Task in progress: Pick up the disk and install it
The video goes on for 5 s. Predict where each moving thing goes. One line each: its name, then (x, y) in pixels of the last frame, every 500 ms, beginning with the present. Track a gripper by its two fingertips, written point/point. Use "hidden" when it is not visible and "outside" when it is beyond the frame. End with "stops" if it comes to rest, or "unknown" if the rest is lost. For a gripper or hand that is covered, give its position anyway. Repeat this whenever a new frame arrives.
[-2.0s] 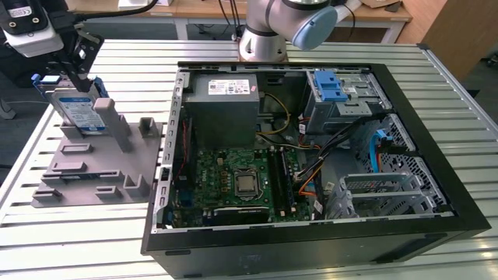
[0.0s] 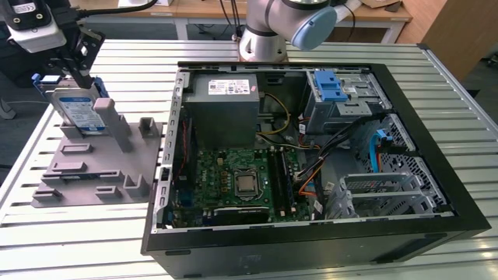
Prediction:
gripper: (91, 88)/(91, 88) (91, 88)/(91, 88) (91, 87)/(91, 87) (89, 85)/(89, 85) (82, 84)/(81, 84) (81, 84)/(80, 84) (81, 84)/(80, 84) (80, 84)/(80, 84) (78, 84)/(77, 84) (77, 84)/(76, 84) (74, 83)/(73, 83)

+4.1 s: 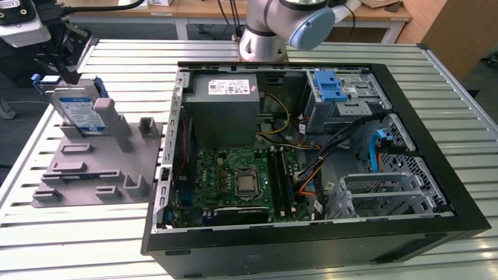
gripper: (78, 84)/(77, 84) (76, 84)/(76, 84) (74, 83)/(73, 83) (73, 82)/(72, 82) (71, 82)/(71, 82) (70, 82)/(70, 82) (70, 82)/(70, 82) (69, 82)/(68, 82) (62, 83)/(61, 83) stops

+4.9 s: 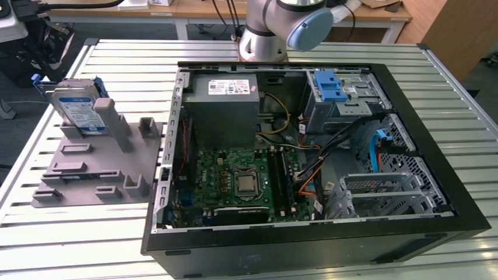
gripper: (62, 82)/(61, 82) (59, 79)/(59, 79) (54, 78)/(54, 78) (53, 78)/(53, 78) (53, 77)/(53, 77) (50, 77)/(50, 77) stops

